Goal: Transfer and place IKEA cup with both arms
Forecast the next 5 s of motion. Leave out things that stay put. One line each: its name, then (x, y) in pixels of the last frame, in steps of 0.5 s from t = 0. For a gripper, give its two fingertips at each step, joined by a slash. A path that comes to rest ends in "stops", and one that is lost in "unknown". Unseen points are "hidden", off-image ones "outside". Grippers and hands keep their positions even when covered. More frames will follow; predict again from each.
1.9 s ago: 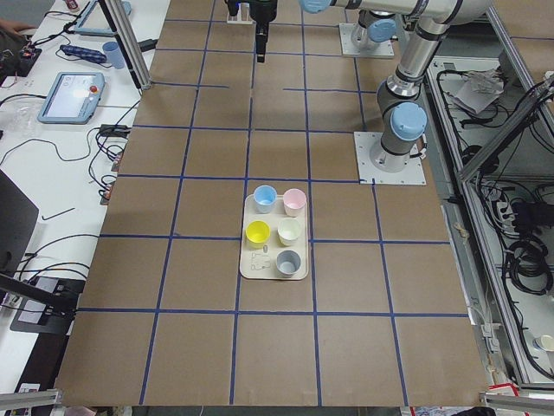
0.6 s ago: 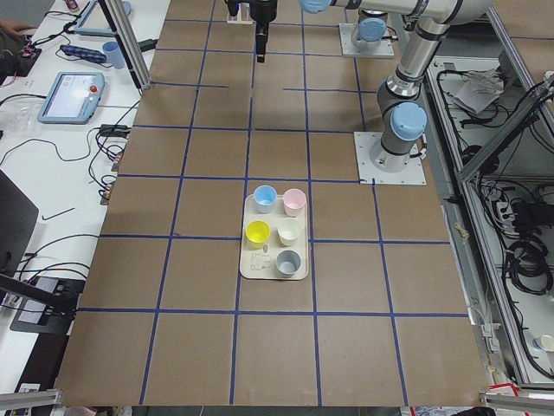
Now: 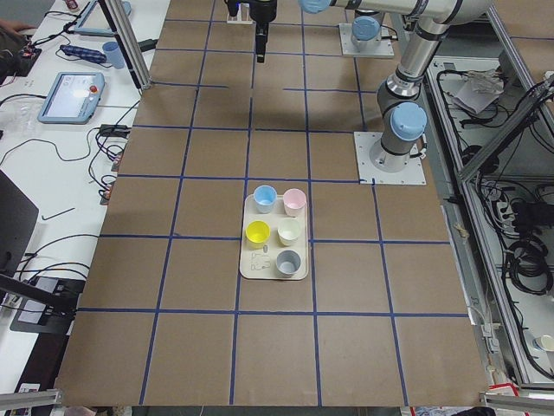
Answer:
robot's right gripper: outside outside outside outside (252, 0)/outside (252, 0)/outside outside outside outside outside outside

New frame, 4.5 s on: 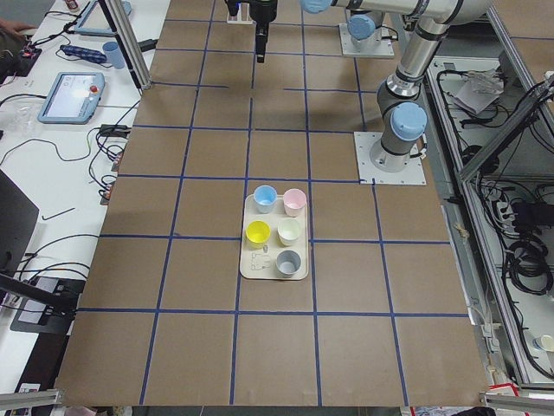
robot's left gripper: (260, 63)/(262, 46) (260, 63)/(262, 45) (260, 62)/(261, 43) (261, 63)/(262, 38) (262, 52)/(261, 23) (260, 22)/outside (264, 7)/outside outside outside outside outside

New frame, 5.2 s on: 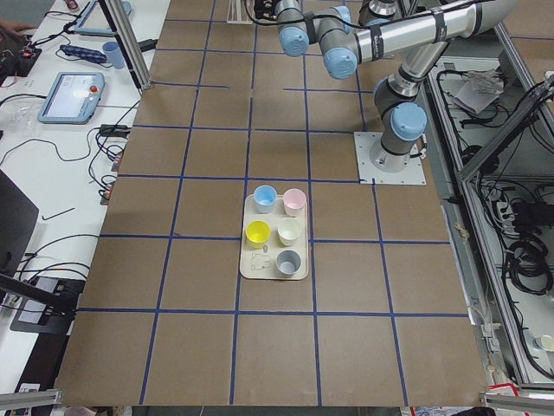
light blue cup: hidden hidden hidden hidden hidden (265, 4) (267, 36) (270, 76) (269, 127) (268, 179) (268, 231)
robot's left gripper: outside outside outside outside outside (270, 0)/outside (267, 50)/(267, 49) (271, 94)/(271, 93) (281, 142)/(281, 141) (278, 186)/(278, 184) (266, 238)/(267, 237)

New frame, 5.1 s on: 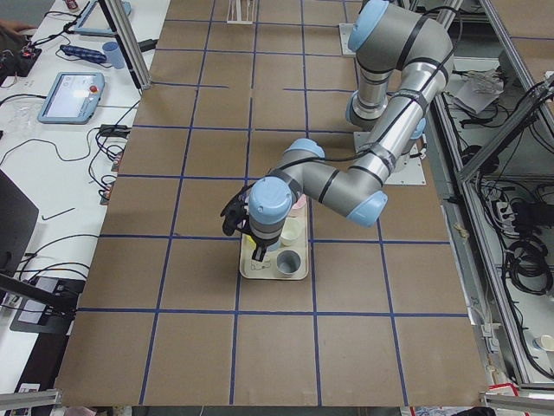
light blue cup: (267, 240) hidden hidden hidden hidden hidden hidden hidden hidden (256, 263) (256, 263)
robot's left gripper: (263, 247)/(264, 245) (250, 271)/(251, 270) (249, 272)/(249, 271) (248, 270)/(249, 268) (251, 269)/(251, 267) (250, 277)/(256, 260) (249, 279)/(257, 257) (248, 275)/(257, 250) (238, 241)/(247, 212) (233, 161)/(238, 134) (249, 103)/(249, 81)

